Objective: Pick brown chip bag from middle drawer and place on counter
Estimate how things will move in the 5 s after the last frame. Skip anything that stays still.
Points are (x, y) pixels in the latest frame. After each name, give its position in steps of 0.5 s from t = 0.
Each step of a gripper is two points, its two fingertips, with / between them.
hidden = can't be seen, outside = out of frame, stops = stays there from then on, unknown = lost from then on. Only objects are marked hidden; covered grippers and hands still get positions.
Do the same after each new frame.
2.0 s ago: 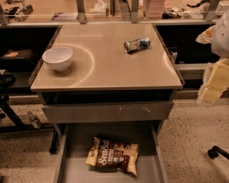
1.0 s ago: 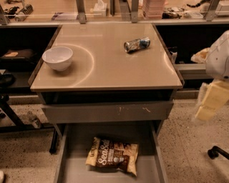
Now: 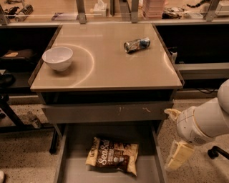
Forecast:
robot gripper: (165, 111)/(168, 169) (163, 112)/(166, 170) (152, 114)/(155, 170) (143, 115)/(145, 166) (137, 119)/(139, 165) (132, 123)/(135, 167) (127, 131)/(130, 174) (126, 136)/(127, 175) (124, 139)/(124, 176) (123, 142)/(121, 175) (121, 144)/(119, 172)

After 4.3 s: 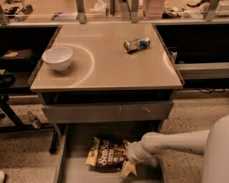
brown chip bag: (113, 155) (112, 155) (112, 156) (111, 156) (111, 155) (112, 162) (112, 167) (118, 158) (125, 146) (126, 139) (128, 117)
robot gripper: (123, 141)/(122, 177) (121, 143)/(120, 173) (120, 146)/(118, 169) (118, 148)/(117, 166) (118, 149)/(117, 164) (116, 153)/(120, 169) (121, 156)/(125, 175) (128, 146)/(134, 169) (137, 133)/(144, 158) (138, 125)/(145, 150) (141, 103)/(147, 127)

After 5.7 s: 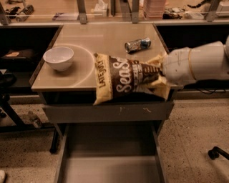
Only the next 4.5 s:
brown chip bag: (130, 77) (125, 68) (125, 62) (126, 55) (126, 47) (123, 46) (121, 48) (122, 48) stops
robot gripper: (146, 63)/(147, 86) (141, 54)/(139, 77) (140, 49)/(137, 70) (141, 45)/(137, 64) (141, 40)/(135, 56) (137, 38)/(131, 54) (135, 38)/(128, 54) (136, 39)/(130, 54) stops

